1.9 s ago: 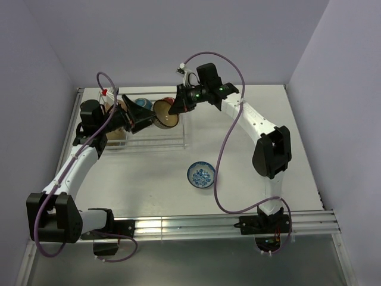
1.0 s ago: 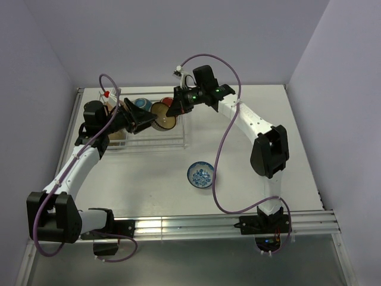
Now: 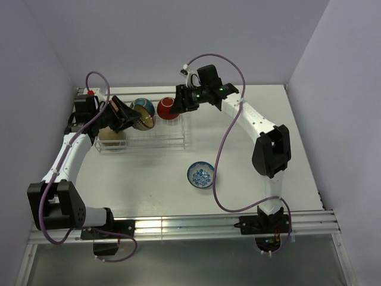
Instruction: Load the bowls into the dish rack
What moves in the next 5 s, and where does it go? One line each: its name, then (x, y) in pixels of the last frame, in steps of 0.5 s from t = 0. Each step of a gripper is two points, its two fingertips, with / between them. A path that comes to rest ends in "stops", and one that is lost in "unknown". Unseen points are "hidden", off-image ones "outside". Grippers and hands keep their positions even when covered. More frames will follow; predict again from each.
dark bowl with tan interior: (142, 117) (121, 114) (126, 120) (128, 124) (130, 128) (129, 129) (130, 130) (131, 130) (133, 130) stops
robot's left gripper: (133, 123)/(141, 115) (113, 117)/(126, 111) (120, 120)/(135, 118) (124, 123)/(139, 124) (124, 125)/(139, 128) (124, 125)/(138, 129) (126, 126)/(139, 131) (126, 126)/(140, 132) (127, 127)/(143, 134) (129, 127)/(146, 136) (134, 128)/(153, 136)
robot's right gripper: (169, 113)/(176, 112) (176, 117)/(190, 116) (178, 118)/(188, 118) (177, 122)/(185, 123) (179, 126)/(180, 126) stops

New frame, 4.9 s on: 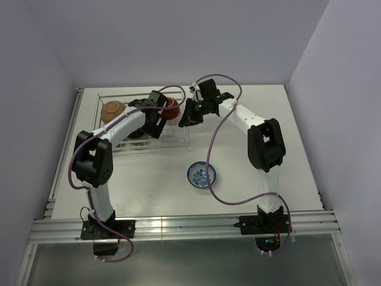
blue and white floral bowl: (201, 175) (201, 175) (201, 175) (201, 175) (201, 175) (202, 175) (200, 158) (193, 135) (185, 116) (178, 107) (176, 108)
robot's left gripper: (134, 128)/(152, 136) (133, 119)/(153, 126) (119, 107)/(139, 108) (120, 100)/(139, 103) (126, 105)/(143, 108) (128, 105)/(144, 108) (138, 108)/(149, 111) (145, 115)/(152, 116) (149, 116)/(154, 117) (158, 117)/(163, 118) (163, 114)/(167, 114)
robot's right gripper: (179, 126)/(180, 127) (170, 123)/(182, 124) (185, 120)/(197, 121) (208, 143)/(217, 135) (207, 169)/(213, 161) (206, 171)/(206, 171) (201, 155)/(201, 155) (191, 126)/(191, 126) (186, 111)/(186, 111) (181, 105)/(181, 105) (178, 107)/(178, 107)

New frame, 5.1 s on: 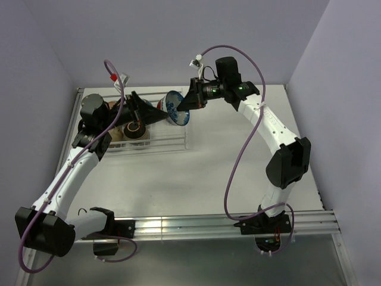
blue and white floral bowl: (175, 108) (174, 110) (174, 110) (174, 111) (161, 108) (148, 104) (148, 114) (152, 122) (155, 127) stops
robot's left gripper: (164, 114)/(168, 114) (164, 115)/(169, 113) (164, 115)/(169, 112) (164, 116)/(168, 113) (152, 114)/(159, 110) (143, 101)/(153, 104) (146, 109)/(160, 114) (146, 116)/(161, 121) (150, 125)/(165, 130) (152, 123)/(166, 129) (153, 123)/(167, 129)
robot's right gripper: (177, 109)/(177, 109) (177, 110)/(177, 110) (177, 111)/(177, 111) (171, 115)/(175, 113) (174, 111)/(181, 110) (182, 110)/(190, 111) (188, 112)/(192, 113) (197, 112)/(197, 112) (201, 114)/(201, 114) stops

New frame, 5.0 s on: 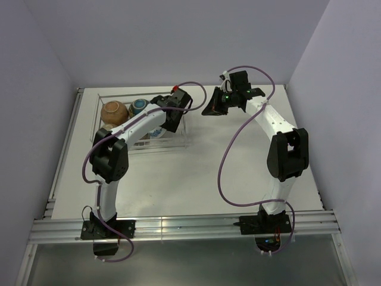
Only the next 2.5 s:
robot's left gripper: (154, 123)/(167, 129) (154, 123)/(168, 129) (156, 125)/(172, 133) (159, 126)/(176, 133) (157, 111)/(177, 116) (138, 101)/(156, 105)
robot's right gripper: (203, 113)/(203, 113) (203, 114)/(203, 114) (203, 114)/(203, 114) (203, 114)/(203, 114) (206, 113)/(206, 113) (221, 111)/(235, 107)

